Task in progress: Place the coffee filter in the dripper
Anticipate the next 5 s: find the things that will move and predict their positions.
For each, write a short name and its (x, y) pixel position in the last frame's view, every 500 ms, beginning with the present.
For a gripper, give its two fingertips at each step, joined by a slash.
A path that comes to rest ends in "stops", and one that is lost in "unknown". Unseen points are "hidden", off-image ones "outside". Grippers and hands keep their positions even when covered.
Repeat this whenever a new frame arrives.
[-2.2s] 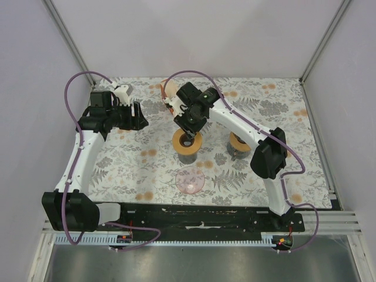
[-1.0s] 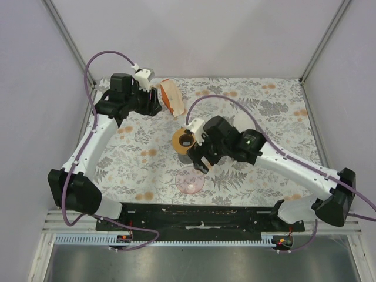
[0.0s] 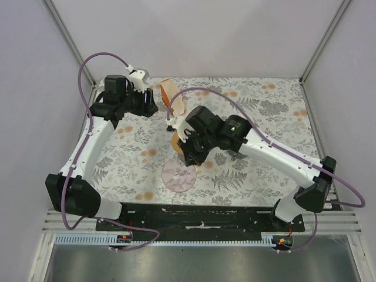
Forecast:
clear pink dripper: (179, 175) (178, 131) (181, 134) (184, 136) (182, 133) stops
robot's left gripper: (147, 106)/(158, 109) (145, 107)/(156, 110) (145, 108)/(156, 111) (146, 109)/(157, 112) (152, 112)/(161, 115) (168, 126)/(173, 129) (173, 128)/(174, 128) stops
robot's right gripper: (187, 164)/(187, 164) (191, 125)/(191, 125) (190, 127)/(190, 127) (191, 131)/(193, 129) (188, 131)/(188, 131) (188, 132)/(188, 132) (187, 131)/(187, 131) (187, 131)/(187, 131) (187, 129)/(192, 126) (191, 129)/(191, 129) (190, 128)/(190, 128)

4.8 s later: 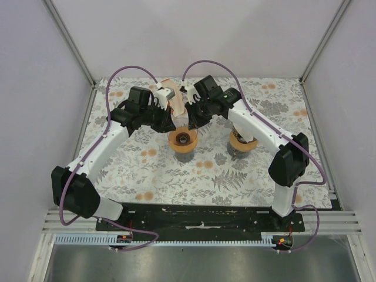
robot's left gripper: (174, 129)/(175, 129) (171, 128)/(177, 132) (167, 119)/(176, 124) (163, 82)/(171, 84) (168, 90)/(175, 92) (170, 88)/(177, 90) (173, 86)/(181, 89) (175, 83)/(182, 86) (176, 88)/(183, 90) (177, 94)/(182, 96) (177, 95)/(183, 96)
robot's right gripper: (191, 128)/(191, 128) (190, 131)/(193, 130) (187, 127)/(195, 122) (210, 105)/(222, 98) (213, 115)/(225, 108) (212, 117)/(225, 110) (212, 119)/(224, 113) stops

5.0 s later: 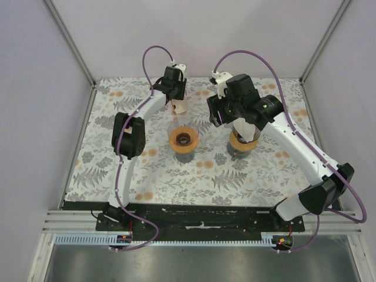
orange and beige filter pack: (178, 95) (177, 95) (177, 94) (172, 92) (169, 91) stops
robot's left gripper: (177, 95)/(183, 96) (177, 89)/(186, 90) (178, 87)/(185, 88) (179, 91)/(184, 91) (173, 91)/(177, 92) (169, 82)/(177, 84) (164, 81)/(170, 82) (168, 86)/(174, 87) (169, 89)/(174, 89) (167, 88)/(170, 89) (166, 90)/(166, 90)

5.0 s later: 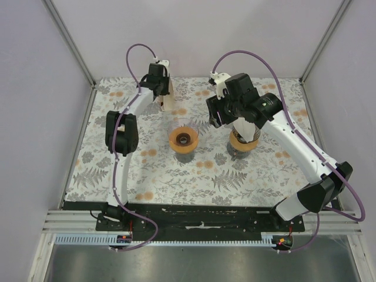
white paper coffee filter: (170, 93) (155, 81) (163, 106) (165, 129) (173, 139) (183, 147) (179, 149) stops
robot's left gripper: (166, 90)/(166, 90) (156, 68)/(156, 68) (163, 103)/(163, 103) (166, 126)/(166, 126) (159, 122)/(161, 139) (159, 133)/(159, 147) (165, 136)/(163, 147) (166, 139)/(166, 139) (166, 136)/(166, 136) (166, 135)/(166, 135) (166, 140)/(166, 140)
robot's right gripper: (210, 121)/(222, 115) (212, 118)/(224, 109) (198, 126)/(208, 106) (170, 138)/(169, 127) (184, 142)/(184, 142) (189, 149)/(189, 149) (184, 150)/(184, 150) (182, 149)/(182, 149) stops

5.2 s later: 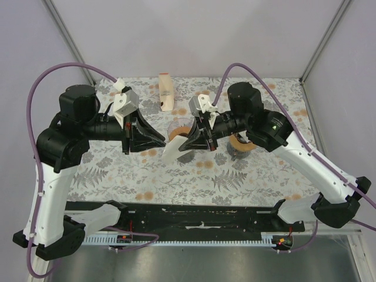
robot's left gripper: (165, 140)/(166, 143) (164, 139)/(164, 147) (161, 132)/(162, 140) (162, 131)/(163, 136) (163, 132)/(164, 139) (163, 133)/(164, 142) (162, 131)/(163, 139) (163, 128)/(164, 136) (163, 128)/(164, 136) (163, 131)/(164, 142) (163, 132)/(164, 143)

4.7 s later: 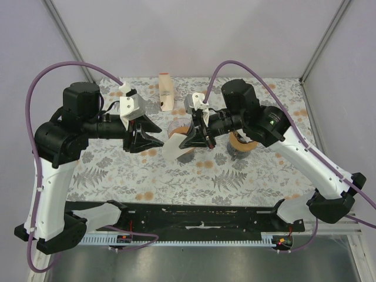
robot's left gripper: (162, 131)/(164, 143) (163, 132)/(164, 139) (163, 131)/(164, 135) (164, 132)/(165, 138) (163, 133)/(164, 140) (162, 133)/(163, 136) (163, 131)/(163, 133) (164, 132)/(165, 137) (164, 133)/(165, 140) stops

